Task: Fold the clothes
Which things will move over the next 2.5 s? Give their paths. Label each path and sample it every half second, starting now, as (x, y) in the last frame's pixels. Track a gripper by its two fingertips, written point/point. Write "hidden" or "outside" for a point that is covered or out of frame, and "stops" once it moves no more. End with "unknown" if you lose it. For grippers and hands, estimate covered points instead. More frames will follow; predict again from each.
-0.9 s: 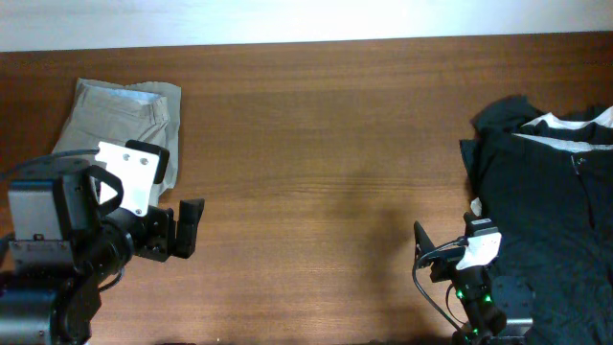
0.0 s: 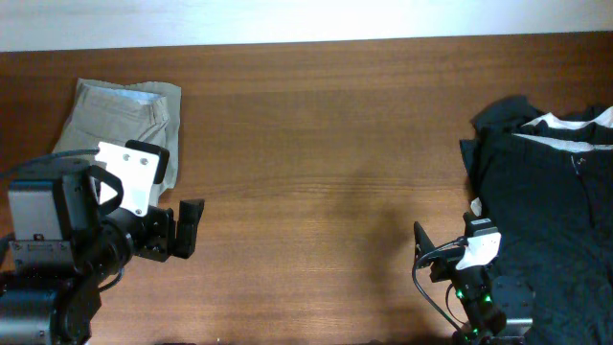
robot's left gripper: (139, 190)/(202, 204) (142, 171)/(204, 185) (158, 210)/(215, 220) (170, 214)/(222, 223) stops

